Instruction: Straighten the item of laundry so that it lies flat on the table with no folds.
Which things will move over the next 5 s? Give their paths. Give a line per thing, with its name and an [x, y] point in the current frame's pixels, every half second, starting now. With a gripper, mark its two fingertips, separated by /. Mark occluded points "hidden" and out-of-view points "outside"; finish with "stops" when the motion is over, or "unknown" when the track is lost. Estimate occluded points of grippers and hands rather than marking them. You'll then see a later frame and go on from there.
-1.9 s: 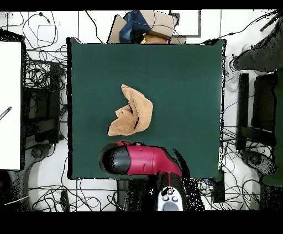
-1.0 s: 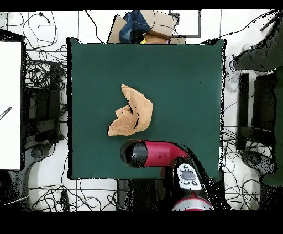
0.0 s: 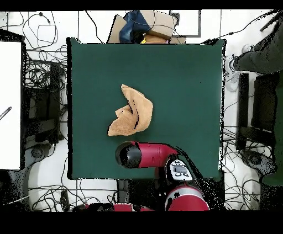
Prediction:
gripper: [131, 149]/[139, 147] [128, 150]/[136, 148] [124, 149]/[132, 147] [124, 148]/[132, 147] [123, 152]/[132, 151] [125, 144]/[133, 143] [129, 137]/[138, 137] [135, 136]/[143, 136] [134, 134]/[143, 134] [133, 130]/[141, 131] [135, 126]/[144, 127]

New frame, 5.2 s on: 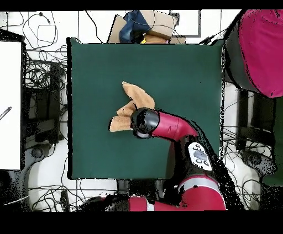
tan cloth towel: [134, 109] [136, 106] [137, 104] [137, 102] [137, 100] [138, 105] stops
gripper: [137, 125]/[145, 126] [139, 121]/[147, 122] [140, 116]/[148, 118] [142, 110]/[151, 112] [140, 100]/[148, 103] [137, 96]/[146, 100] [141, 97]/[149, 101] [142, 97]/[150, 100] [140, 100]/[149, 103] [140, 102]/[148, 106] [139, 106]/[147, 109]

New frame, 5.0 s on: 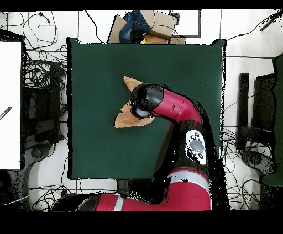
gripper: [139, 105]/[147, 109] [139, 108]/[147, 112] [142, 111]/[150, 114] [143, 112]/[151, 115] [142, 113]/[150, 115] [142, 113]/[150, 116] [141, 114]/[150, 116] [142, 114]/[150, 116] [142, 114]/[150, 117] [138, 114]/[146, 117] [129, 115]/[138, 116]

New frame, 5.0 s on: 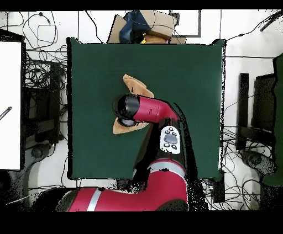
tan cloth towel: [136, 106] [136, 106] [136, 106] [136, 106] [136, 106] [136, 106] [136, 106] [136, 106] [136, 106] [136, 106] [122, 113]
gripper: [129, 115]/[137, 117] [130, 117]/[138, 119] [133, 117]/[141, 119] [133, 121]/[141, 123] [132, 124]/[140, 126] [130, 124]/[138, 126] [130, 125]/[138, 126] [134, 124]/[135, 124] [135, 124]/[135, 124] [134, 124]/[134, 124] [121, 129]/[121, 129]

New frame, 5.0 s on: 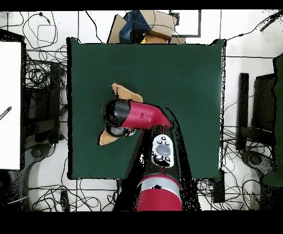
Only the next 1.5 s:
tan cloth towel: [122, 113] [103, 122] [100, 126] [120, 127]
gripper: [124, 128]/[124, 128] [107, 132]/[107, 132] [102, 136]/[102, 136] [124, 139]/[124, 139]

